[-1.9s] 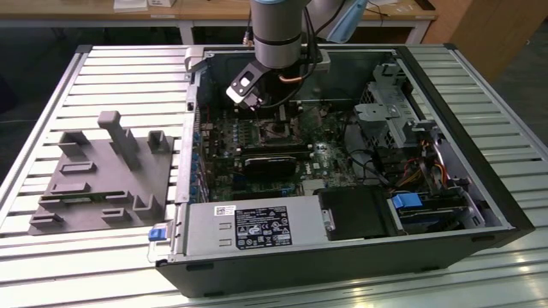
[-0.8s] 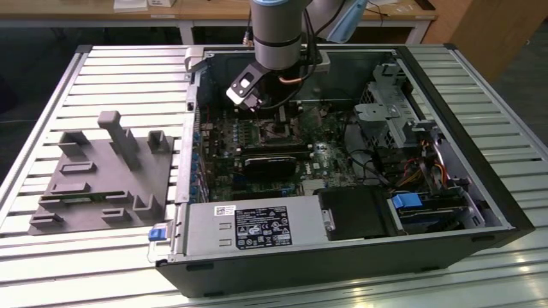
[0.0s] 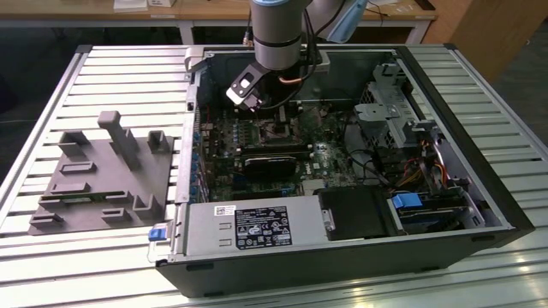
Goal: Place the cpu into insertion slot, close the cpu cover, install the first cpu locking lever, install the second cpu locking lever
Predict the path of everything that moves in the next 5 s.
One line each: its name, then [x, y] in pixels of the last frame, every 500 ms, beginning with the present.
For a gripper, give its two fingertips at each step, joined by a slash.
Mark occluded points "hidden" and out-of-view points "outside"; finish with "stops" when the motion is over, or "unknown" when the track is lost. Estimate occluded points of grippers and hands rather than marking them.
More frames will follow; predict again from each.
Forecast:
gripper: [279, 133]/[279, 133] [279, 132]/[279, 132] [279, 131]/[279, 131] [280, 128]/[280, 128] [280, 125]/[280, 125] [281, 121]/[281, 121] [281, 117]/[281, 117] stops

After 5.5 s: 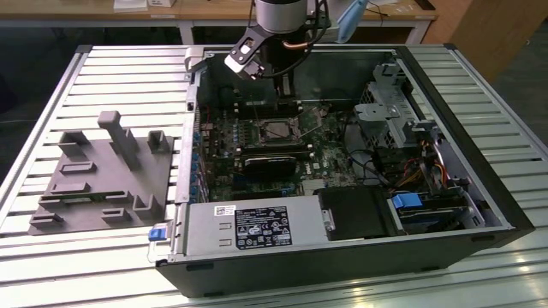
gripper: [283, 113]/[283, 113] [284, 113]/[284, 113] [285, 113]/[285, 113] [287, 113]/[287, 113] [289, 113]/[289, 113] [292, 113]/[292, 113] [294, 113]/[294, 113] [295, 113]/[295, 113] [298, 113]/[298, 113] [301, 113]/[300, 112] [305, 112]/[305, 112]

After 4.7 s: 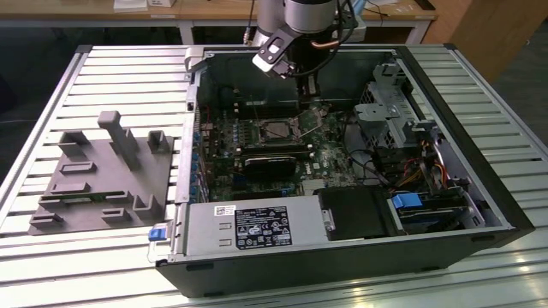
gripper: [302, 112]/[302, 112] [306, 112]/[306, 112] [308, 112]/[308, 112] [309, 112]/[309, 112] [310, 112]/[310, 112] [311, 112]/[311, 112] [312, 112]/[312, 112] [314, 112]/[314, 112] [317, 112]/[316, 112] [319, 112]/[319, 112] [322, 112]/[322, 112]

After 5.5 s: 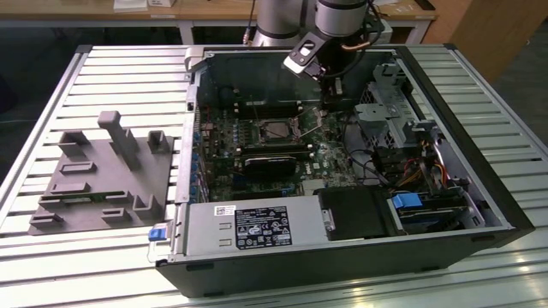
metal cpu locking lever: [314, 125] [314, 125] [314, 125] [314, 125] [314, 125] [314, 125] [314, 125] [313, 124] [311, 122] [308, 121] [304, 119]
gripper: [324, 112]/[324, 112] [325, 113]/[325, 113] [326, 115]/[326, 115] [326, 117]/[326, 117] [326, 119]/[326, 119] [326, 119]/[326, 119] [321, 120]/[321, 120] [317, 121]/[317, 120] [317, 121]/[317, 120] [314, 121]/[314, 121] [308, 121]/[308, 121]

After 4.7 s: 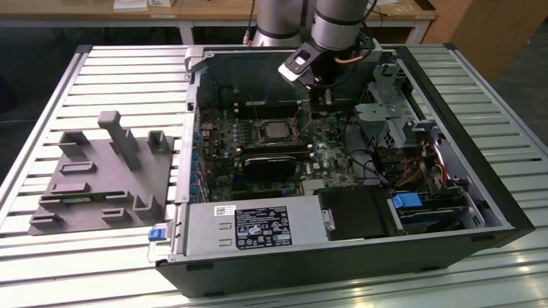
metal cpu locking lever: [307, 121] [302, 119] [296, 118] [293, 118] [290, 118] [289, 119] [287, 119] [287, 120] [286, 121] stops
gripper: [311, 121]/[311, 121] [305, 121]/[305, 121] [299, 121]/[299, 121] [295, 122]/[295, 122] [293, 122]/[293, 122] [291, 121]/[291, 121] [289, 120]/[289, 120] [288, 119]/[288, 119] [287, 120]/[287, 120] [286, 122]/[286, 122] [285, 124]/[285, 124]

